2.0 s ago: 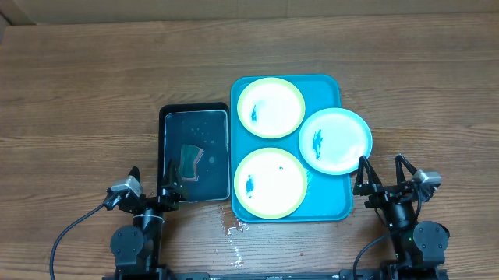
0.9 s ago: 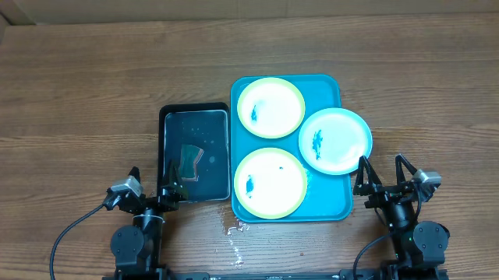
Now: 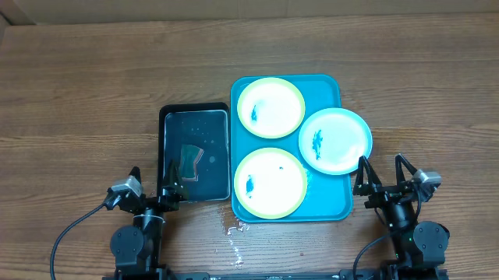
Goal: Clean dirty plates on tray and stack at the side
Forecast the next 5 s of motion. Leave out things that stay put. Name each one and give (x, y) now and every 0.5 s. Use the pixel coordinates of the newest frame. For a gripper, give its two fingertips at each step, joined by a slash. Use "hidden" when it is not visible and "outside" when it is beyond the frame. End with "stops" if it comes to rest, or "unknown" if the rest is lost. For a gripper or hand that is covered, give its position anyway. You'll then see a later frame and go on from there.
robot's left gripper: (138, 169)/(172, 161) (143, 159)/(184, 163) (140, 153)/(182, 150) (157, 169)/(194, 161) (165, 162)/(191, 156) (188, 155)/(194, 154) (179, 156)/(200, 155) (192, 166)/(193, 166) (185, 164)/(198, 163) (191, 166)/(198, 166) (184, 165)/(200, 164)
robot's right gripper: (362, 157)/(397, 156) (355, 163)/(391, 151) (351, 141)/(386, 147) (300, 173)/(333, 177) (293, 177)/(323, 181) (298, 178)/(321, 181) (303, 182)/(322, 185) (315, 177)/(339, 186) (311, 179)/(336, 186) (308, 176)/(335, 183) (309, 180)/(337, 187)

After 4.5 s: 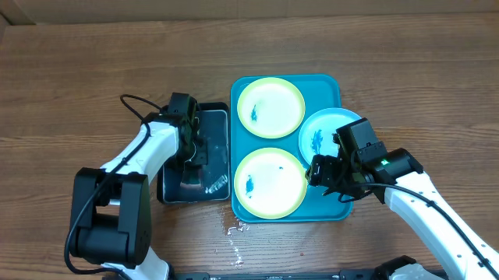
green sponge: (191, 169) (191, 170) (192, 172) (192, 173) (192, 174) (192, 159) (199, 137) (237, 145) (261, 161) (257, 168) (280, 164)
yellow-green plate: (271, 183) (271, 183) (271, 183) (271, 183) (271, 183) (271, 183) (271, 182) (275, 177) (277, 175) stops
robot's left gripper: (191, 166)/(198, 166) (184, 165)/(200, 164) (195, 172)/(196, 172) (183, 175)/(203, 173) (192, 175)/(196, 174) (191, 162)/(192, 162) (195, 127)/(195, 127) (232, 130)/(233, 130) (274, 163)/(274, 163) (245, 167)/(245, 167) (283, 162)/(283, 162)
robot's right gripper: (308, 176)/(335, 183) (309, 180)/(337, 187) (308, 179)/(336, 186) (308, 180)/(336, 187) (308, 179)/(336, 186) (307, 175)/(327, 179) (304, 182)/(306, 183) (312, 184)/(312, 184) stops

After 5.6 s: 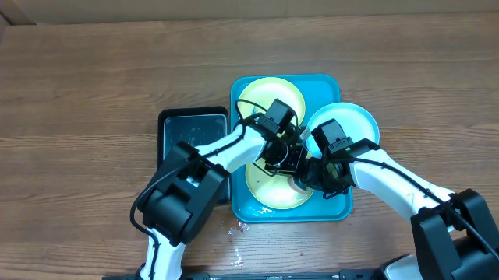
green sponge: (299, 175) (282, 172) (265, 169) (268, 173) (284, 182) (276, 177) (252, 165) (222, 162) (194, 166) stops
yellow-green plate: (281, 174) (280, 173) (279, 171) (279, 171) (279, 172) (279, 172) (279, 172) (279, 172) (279, 171) (266, 162) (203, 137)
robot's left gripper: (307, 176)/(307, 176) (282, 182)/(282, 182) (246, 170)/(246, 170) (281, 160)/(281, 160) (303, 178)/(303, 178) (260, 176)/(261, 175) (242, 160)/(243, 160) (194, 154)/(195, 153) (184, 167)/(198, 164) (159, 151)/(201, 141) (146, 159)/(192, 149)
robot's right gripper: (314, 184)/(315, 184) (314, 184)/(314, 184) (313, 183)/(313, 183) (313, 183)/(313, 183) (313, 183)/(314, 183) (313, 183)/(314, 183) (313, 183)/(314, 183) (313, 183)/(313, 183) (313, 183)/(313, 183) (308, 157)/(308, 157) (246, 130)/(246, 130)

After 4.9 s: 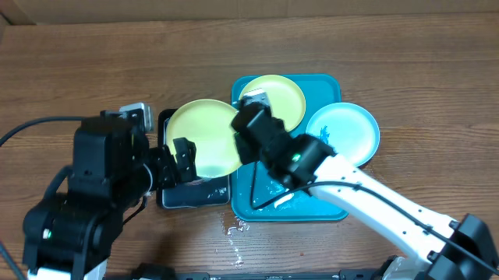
yellow-green plate: (206, 138) (191, 131) (196, 128) (187, 132) (191, 127) (196, 127) (250, 100) (398, 104) (418, 149) (396, 159) (392, 159)
robot's left gripper: (147, 157)/(193, 147) (148, 162)/(193, 153) (140, 168)/(186, 157) (89, 201)/(136, 174) (84, 202)/(131, 174) stops
robot's right gripper: (251, 130)/(252, 130) (238, 127)/(238, 127) (242, 123)/(242, 123) (234, 126)/(234, 126) (237, 118)/(237, 118) (237, 123)/(237, 123) (277, 110)/(277, 111) (430, 123)/(430, 123) (440, 187)/(440, 187) (409, 173)/(423, 187) (376, 124)/(395, 134)

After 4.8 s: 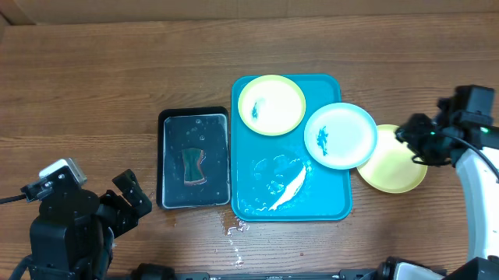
green sponge: (194, 166) (194, 166) (194, 166) (194, 166) (194, 166) (194, 166) (194, 167) (195, 168) (196, 168) (198, 161) (200, 154)
light blue plate: (341, 136) (341, 136) (334, 147) (311, 165) (284, 178) stops
robot's left gripper: (83, 202)/(131, 174) (83, 202)/(131, 174) (83, 202)/(131, 174) (83, 200)/(131, 172) (104, 182)/(149, 159) (169, 176)/(191, 171) (187, 170)/(199, 167) (186, 173)/(199, 170) (194, 181)/(195, 181) (189, 173)/(189, 173) (190, 156)/(190, 156)
robot's right gripper: (395, 132)/(411, 145) (369, 136)/(384, 143) (374, 157)/(374, 157) (339, 175)/(340, 175) (314, 177)/(325, 180) (323, 164)/(334, 166) (326, 164)/(338, 167) (342, 169)/(353, 172) (347, 167)/(359, 171) (337, 166)/(351, 170) (318, 174)/(329, 177)

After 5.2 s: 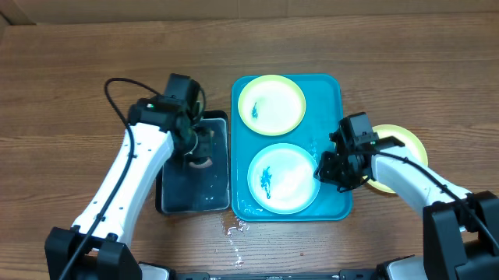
green sponge: (201, 151) (260, 154) (275, 165) (263, 166) (275, 173) (263, 179) (265, 160) (287, 166) (264, 166) (255, 157) (268, 162)
robot's left gripper: (201, 155)/(201, 154) (257, 153)/(258, 153) (274, 173)/(274, 173) (252, 168)/(253, 168) (278, 185)/(278, 185) (252, 183)/(252, 183) (262, 158)/(262, 158) (290, 177)/(290, 177) (251, 165)/(252, 165) (242, 157)/(242, 157) (263, 162)/(263, 162)
robot's right gripper: (315, 177)/(324, 179) (315, 181)/(316, 181) stops

